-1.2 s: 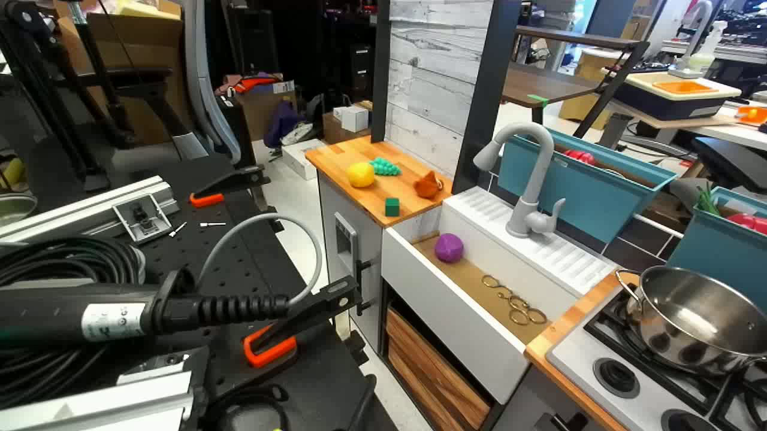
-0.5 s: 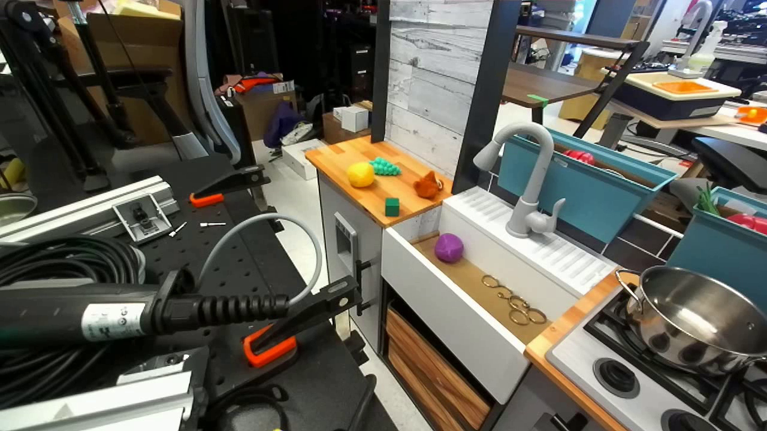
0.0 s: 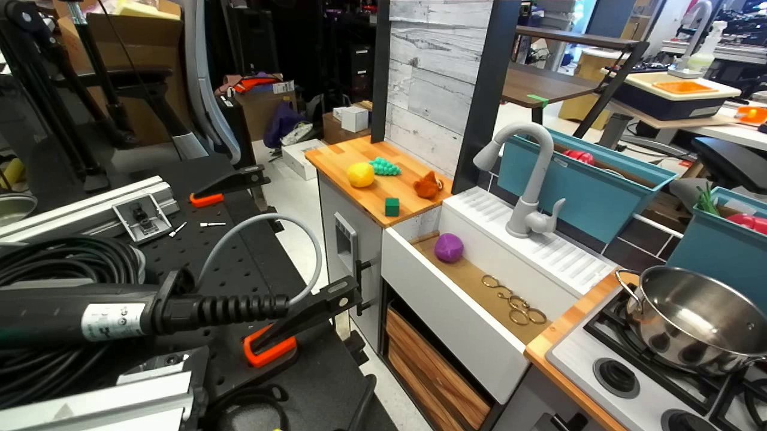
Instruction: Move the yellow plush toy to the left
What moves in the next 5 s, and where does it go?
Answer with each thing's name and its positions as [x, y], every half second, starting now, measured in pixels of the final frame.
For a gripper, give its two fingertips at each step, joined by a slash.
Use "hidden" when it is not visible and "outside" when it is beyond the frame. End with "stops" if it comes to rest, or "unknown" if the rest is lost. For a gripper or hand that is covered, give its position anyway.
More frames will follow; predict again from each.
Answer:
yellow plush toy: [361, 175] [361, 175] [361, 175] [361, 175] [361, 175] [360, 171] [358, 166] [344, 136] [339, 139] [336, 145] [332, 151]
gripper: [282, 1]/outside [341, 94]/[328, 74] [353, 135]/[337, 120] [362, 147]/[345, 132] [364, 167]/[348, 153] [368, 181]/[352, 169] [362, 175]/[356, 170] [349, 144]/[345, 141] [335, 149]/[330, 146] [333, 161]/[328, 157] [339, 159]/[327, 149]

